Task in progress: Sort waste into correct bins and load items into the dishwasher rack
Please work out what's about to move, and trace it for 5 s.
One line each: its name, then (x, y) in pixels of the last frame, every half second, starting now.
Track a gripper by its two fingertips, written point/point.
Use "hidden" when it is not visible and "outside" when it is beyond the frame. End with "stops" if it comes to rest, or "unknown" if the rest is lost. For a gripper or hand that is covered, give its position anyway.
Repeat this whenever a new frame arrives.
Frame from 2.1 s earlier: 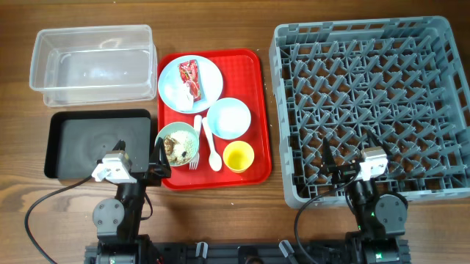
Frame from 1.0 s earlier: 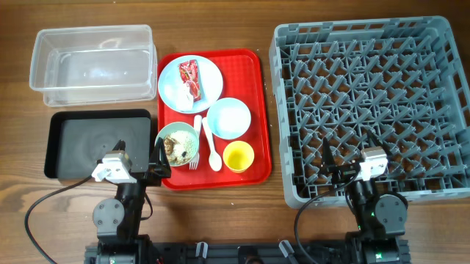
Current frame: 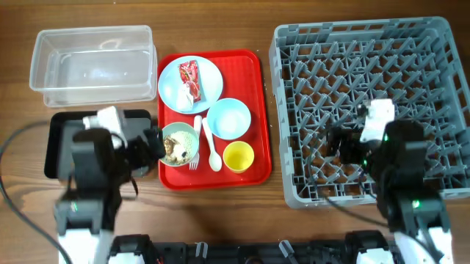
green bowl: (177, 144) (177, 144) (177, 144) (167, 141) (143, 134) (126, 129) (140, 130) (154, 131) (168, 135) (180, 142) (179, 142)
rice and food scraps: (178, 147) (178, 147) (178, 147) (166, 146) (138, 144) (115, 143) stops
robot's left gripper: (124, 141)/(159, 131) (165, 124)/(195, 121) (196, 140)/(205, 141) (197, 143)/(197, 143) (148, 113)/(148, 113) (110, 108)/(110, 108) (98, 100)/(98, 100) (101, 101)/(101, 101) (196, 129)/(196, 129) (192, 140)/(206, 139) (218, 155)/(236, 157)

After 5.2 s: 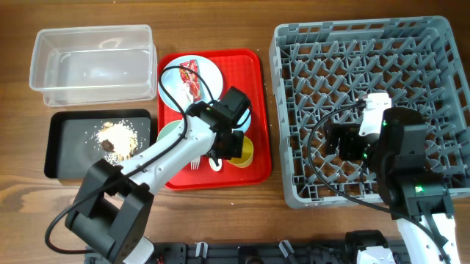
yellow cup: (239, 152) (264, 119) (275, 106) (290, 106) (341, 107) (345, 117) (350, 128) (352, 132) stops
light blue bowl: (228, 118) (228, 118) (228, 118) (228, 118) (228, 118) (228, 118) (228, 118) (228, 119) (228, 119) (293, 69) (337, 35)
robot's left gripper: (228, 153)/(228, 153) (247, 96)/(247, 96) (271, 116)/(271, 116) (247, 119)/(260, 114) (145, 117)/(170, 106) (144, 117)/(170, 106) (144, 117)/(170, 105) (113, 145)/(143, 125) (108, 146)/(140, 123) stops
robot's right gripper: (325, 125)/(365, 123) (279, 128)/(296, 108) (279, 127)/(280, 108) (279, 116)/(287, 105) (345, 127)/(372, 131) (342, 130)/(367, 135) (331, 130)/(367, 138) (246, 102)/(275, 90) (243, 124)/(254, 124) (304, 60)/(304, 60) (341, 38)/(342, 38)

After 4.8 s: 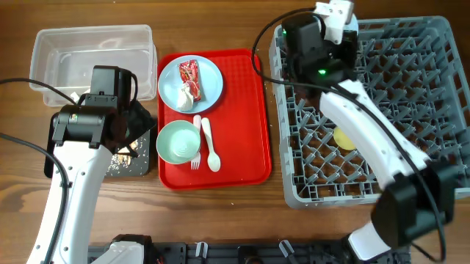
green bowl: (178, 142) (178, 142) (178, 142) (178, 142) (209, 116) (287, 51) (324, 43) (352, 48) hidden (332, 66) (332, 66)
light blue bowl: (342, 31) (329, 41) (314, 55) (298, 70) (295, 73) (295, 73) (295, 73) (295, 73) (295, 73) hidden (295, 73)
white plastic spoon: (211, 145) (211, 145) (211, 145) (211, 145) (213, 145) (217, 143) (218, 143) (218, 143) (218, 143) (224, 141) (237, 136)
robot's left gripper: (108, 145)/(140, 122) (108, 145)/(140, 121) (108, 144)/(140, 121) (95, 153)/(129, 126) (77, 161)/(106, 129) (77, 161)/(106, 128) (79, 157)/(107, 125) stops
robot's right gripper: (355, 33)/(355, 33) (338, 43)/(339, 43) (316, 55)/(326, 53) (225, 91)/(248, 82) (202, 147)/(211, 145) (285, 64)/(286, 64) (401, 38)/(401, 38) (359, 46)/(367, 43) (294, 61)/(326, 53) (213, 143)/(234, 132) (233, 142)/(235, 142)

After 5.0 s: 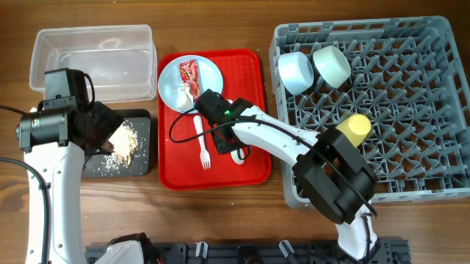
white plastic spoon: (234, 137) (285, 121) (294, 148) hidden hidden hidden (295, 150) stops
white plastic fork: (202, 142) (202, 142) (202, 142) (202, 142) (233, 137) (266, 131) (295, 126) stops
robot's left gripper: (81, 156)/(110, 124) (82, 157)/(110, 125) (82, 158)/(110, 125) (82, 158)/(110, 125) (82, 158)/(110, 125) (84, 156)/(112, 124) (92, 150)/(121, 120) (171, 103)/(203, 96) (184, 104)/(184, 104) (121, 57)/(125, 55) (160, 76)/(189, 70)
robot's right gripper: (232, 142)/(234, 142) (278, 112)/(281, 112) (296, 135)/(307, 135) (216, 113)/(238, 106) (212, 144)/(214, 143) (282, 116)/(284, 116) (291, 129)/(312, 127) (309, 123)/(349, 124) stops

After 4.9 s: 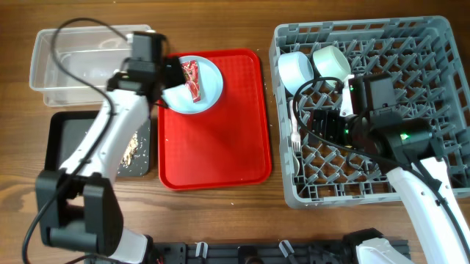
red wrapper: (190, 79) hidden hidden hidden (95, 80) stops
robot's left gripper: (146, 75)/(175, 68) (186, 94)/(205, 91) (186, 80)/(186, 80) (98, 75)/(112, 62) (136, 138)/(173, 127) (113, 163)/(154, 158) (116, 183)/(157, 177) (117, 183)/(157, 177) (117, 183)/(157, 177) (114, 182)/(154, 174) (117, 139)/(153, 136)
robot's right gripper: (309, 123)/(349, 124) (309, 123)/(349, 124) (309, 124)/(349, 125) (309, 124)/(349, 125) (301, 122)/(339, 122) (335, 140)/(379, 139) (342, 132)/(388, 129) (342, 129)/(384, 127) (331, 135)/(370, 132) stops

